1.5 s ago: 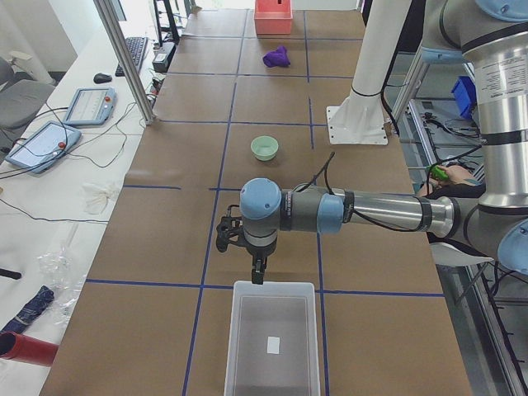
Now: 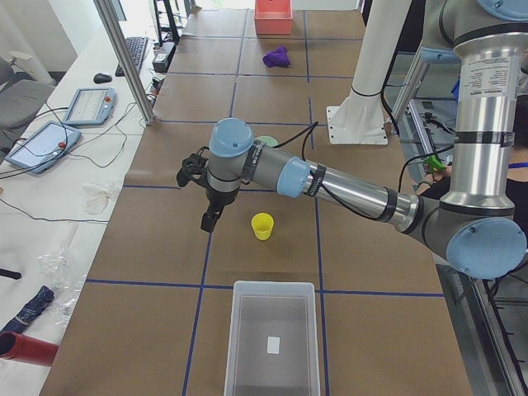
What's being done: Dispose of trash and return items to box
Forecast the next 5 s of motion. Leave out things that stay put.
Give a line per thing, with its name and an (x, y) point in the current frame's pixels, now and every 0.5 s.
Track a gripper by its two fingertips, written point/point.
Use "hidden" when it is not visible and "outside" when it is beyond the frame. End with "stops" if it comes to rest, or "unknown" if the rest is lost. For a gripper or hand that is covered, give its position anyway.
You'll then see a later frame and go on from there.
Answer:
yellow cup: (262, 226) (262, 226) (262, 226) (262, 226) (262, 226) (263, 224) (261, 228) (252, 252) (243, 277) (239, 302) (241, 306)
robot's left gripper: (210, 229)/(224, 205) (192, 217)/(212, 195) (216, 220)/(233, 199) (239, 232)/(246, 211) (255, 235)/(256, 223) (260, 238)/(261, 232) (265, 229)/(265, 228) (254, 246)/(255, 245) (237, 284)/(237, 283) (233, 311)/(233, 310) (236, 311)/(236, 310)

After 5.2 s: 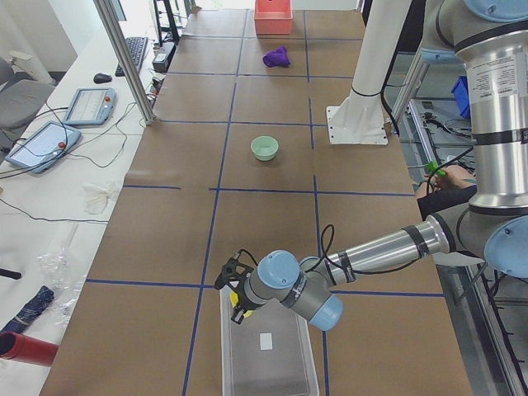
purple cloth: (276, 58) (276, 58) (276, 58) (276, 58) (276, 58) (276, 58) (276, 58) (276, 55) (274, 47) (272, 39) (272, 20)
robot's left gripper: (237, 309)/(237, 308) (235, 312)/(241, 301) (219, 287)/(235, 263) (208, 258)/(225, 236) (201, 248)/(219, 227) (197, 243)/(216, 223) stops
robot's right gripper: (271, 3)/outside (270, 3)/outside (269, 2)/outside (269, 17)/(263, 11) (275, 40)/(270, 32) (279, 50)/(274, 43) (282, 55)/(276, 48) (283, 57)/(279, 52) (279, 52)/(279, 52) (276, 31)/(275, 31) (275, 1)/(275, 1)

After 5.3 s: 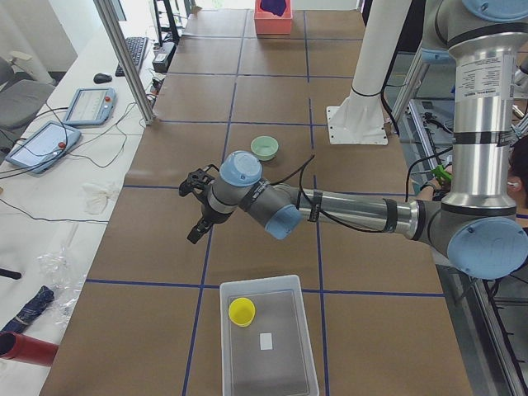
pale green bowl: (264, 148) (264, 148) hidden hidden (264, 148) (264, 148) (264, 148) (257, 151) (247, 156) (238, 162) (249, 207)
robot's left gripper: (194, 240)/(213, 220) (194, 239)/(213, 219) (194, 206)/(212, 187) (215, 162)/(224, 143) (242, 154)/(244, 136) (256, 161)/(256, 146) (265, 161)/(264, 149) (267, 161)/(267, 154) (264, 154)/(264, 154) (235, 171)/(235, 171) (217, 229)/(217, 229)

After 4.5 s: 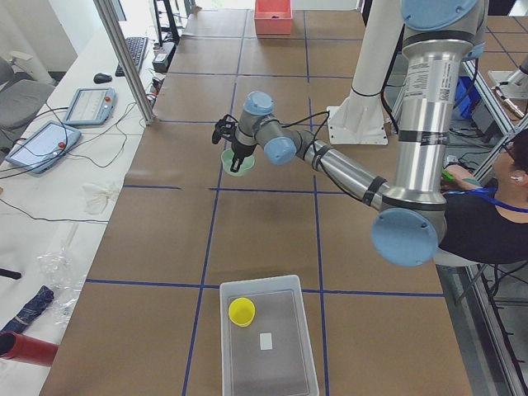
pale green bowl: (238, 162) (249, 208) (261, 254) (273, 300) (274, 311) (275, 321) (276, 329) stops
robot's left gripper: (234, 172)/(234, 172) (217, 231)/(217, 230) (237, 290)/(237, 290) (263, 314)/(264, 314) (269, 320)/(272, 314) (252, 317)/(269, 293) (234, 272)/(248, 248) (259, 293)/(268, 265) (265, 294)/(273, 265) (262, 291)/(270, 262) (262, 290)/(270, 261)
robot's right gripper: outside outside outside outside outside outside outside (269, 2)/outside (273, 3)/outside stops

